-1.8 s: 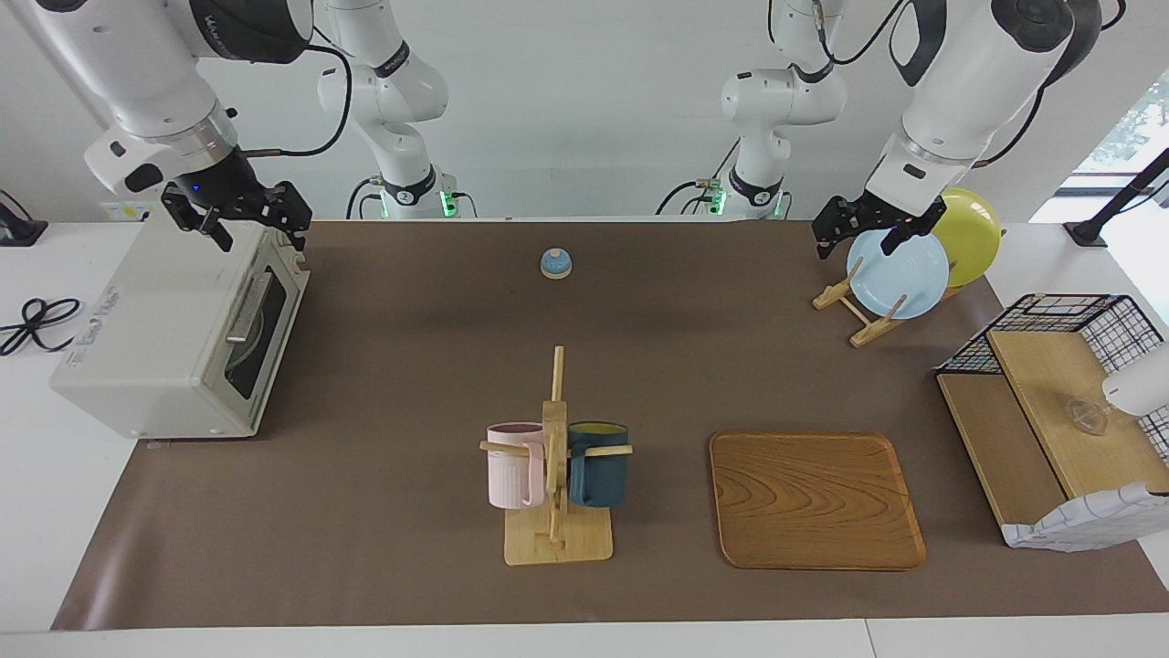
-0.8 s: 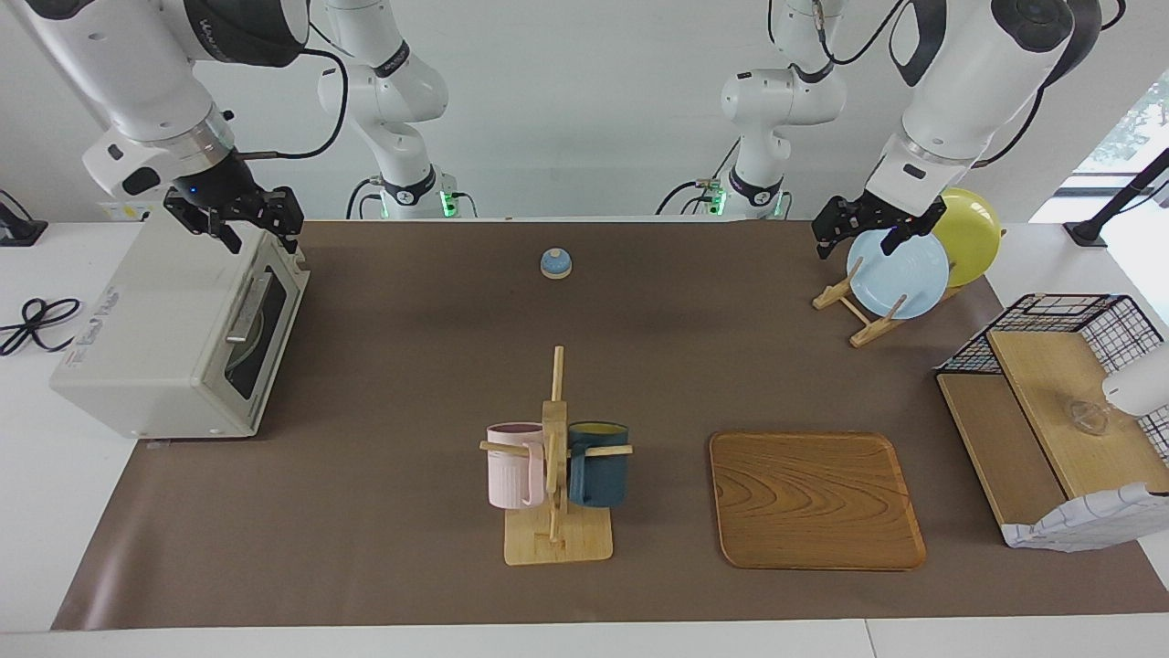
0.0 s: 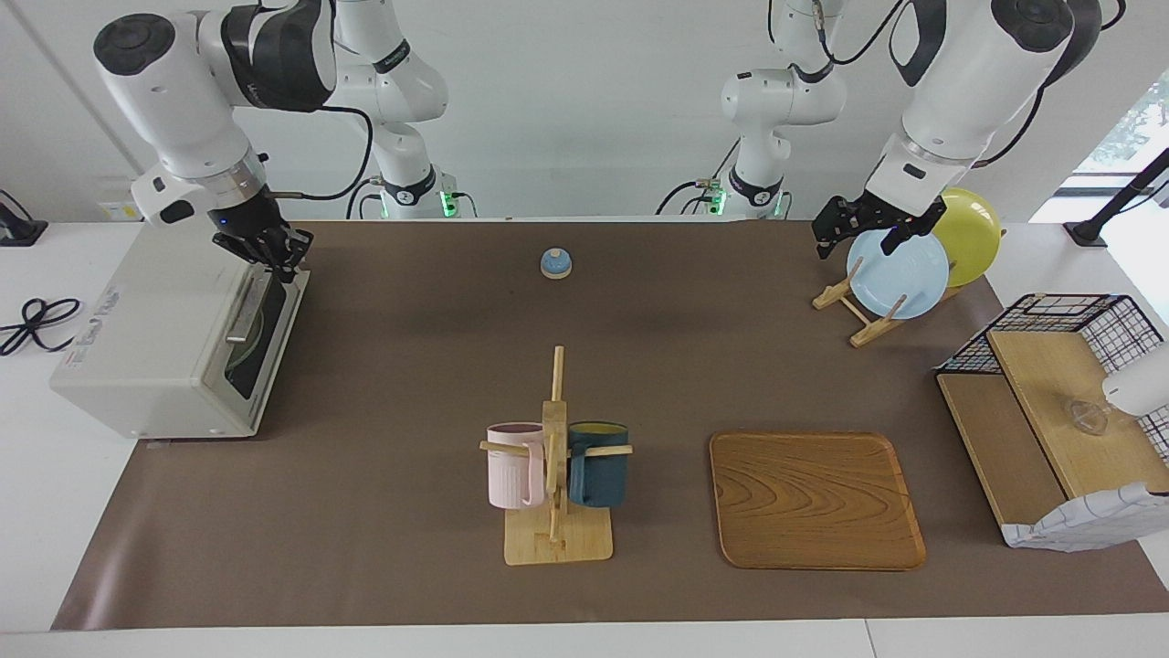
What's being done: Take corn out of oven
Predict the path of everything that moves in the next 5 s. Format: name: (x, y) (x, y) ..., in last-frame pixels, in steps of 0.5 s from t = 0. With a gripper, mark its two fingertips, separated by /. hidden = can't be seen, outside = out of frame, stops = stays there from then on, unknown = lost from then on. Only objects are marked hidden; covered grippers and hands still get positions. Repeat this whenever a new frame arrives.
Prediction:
toaster oven door: (258, 334) (258, 334) (258, 334) (260, 334) (284, 340) (308, 349) (319, 358) stops
robot's right gripper: (287, 277)/(287, 278) (257, 292)/(258, 292) (248, 292)/(248, 292) (246, 297)/(247, 297) (316, 329)/(316, 329) (355, 364)/(355, 364) (368, 381)/(368, 381) (369, 384)/(380, 385) (328, 344)/(348, 348) (310, 338)/(327, 343) (309, 333)/(325, 337)

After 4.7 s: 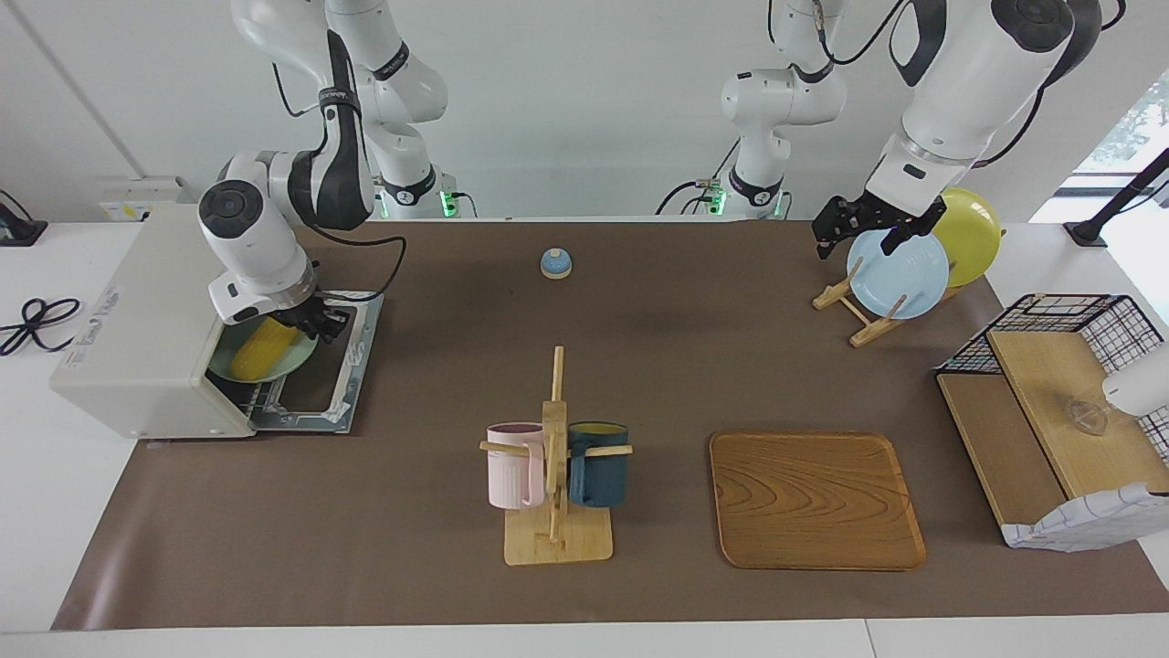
pale green plate: (267, 338) (265, 338) (268, 337) (271, 337) (281, 337) (368, 344) (543, 349) stops
yellow corn cob: (267, 344) (265, 345) (262, 342) (260, 339) (265, 337) (354, 340) (532, 342) (539, 342) (543, 346) stops
robot's left gripper: (829, 252)/(888, 247) (829, 252)/(888, 247) (829, 252)/(888, 247) (829, 252)/(888, 247) (829, 252)/(888, 247) (829, 252)/(888, 247) (829, 252)/(888, 247) (829, 251)/(888, 247) (827, 252)/(886, 247) (761, 261)/(820, 266) (619, 287)/(672, 303)
robot's right gripper: (313, 336)/(328, 339) (303, 333)/(318, 336) (306, 334)/(319, 336) (312, 334)/(322, 336) (329, 333)/(332, 333) (484, 333)/(485, 333) (590, 352)/(592, 353) (587, 363)/(600, 367) (502, 355)/(510, 357) (400, 363)/(400, 363) (382, 363)/(382, 364)

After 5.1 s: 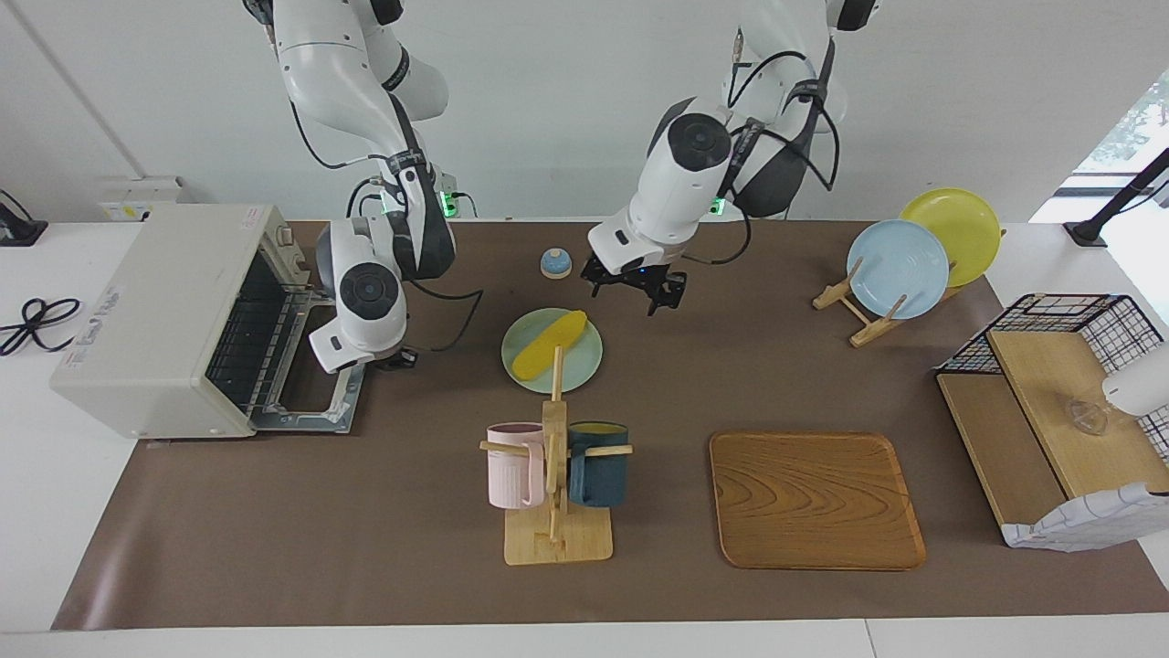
toaster oven door: (320, 360) (319, 359) (298, 344) (258, 334) stops
yellow corn cob: (550, 345) (548, 342) (546, 345) (542, 345) (540, 346) (540, 349) (550, 353) (628, 361) (815, 403) (848, 457) (856, 508)
robot's left gripper: (596, 295)/(648, 311) (541, 319)/(588, 338) (533, 325)/(578, 344) (535, 328)/(579, 347) (531, 329)/(574, 348) (531, 331)/(571, 350) (538, 336)/(562, 346) (611, 343)/(640, 350) (800, 394)/(830, 391) (829, 483)/(857, 479) (837, 501)/(866, 496)
robot's right gripper: (379, 364)/(379, 364) (369, 363)/(369, 363) (335, 329)/(336, 329) (249, 292)/(250, 292) (256, 267)/(257, 267) (271, 258)/(308, 261) (246, 253)/(310, 258) stops

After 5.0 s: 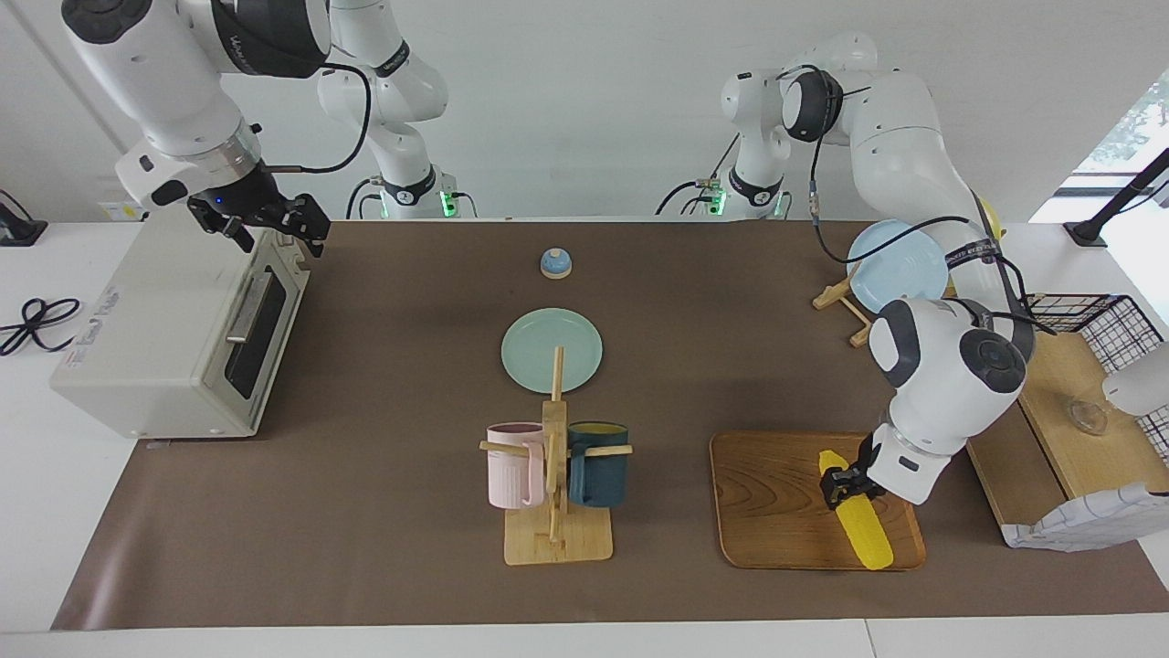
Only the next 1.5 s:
robot's left gripper: (837, 502)/(865, 497) (820, 504)/(861, 499) (828, 480)/(881, 474) (862, 333)/(923, 328)

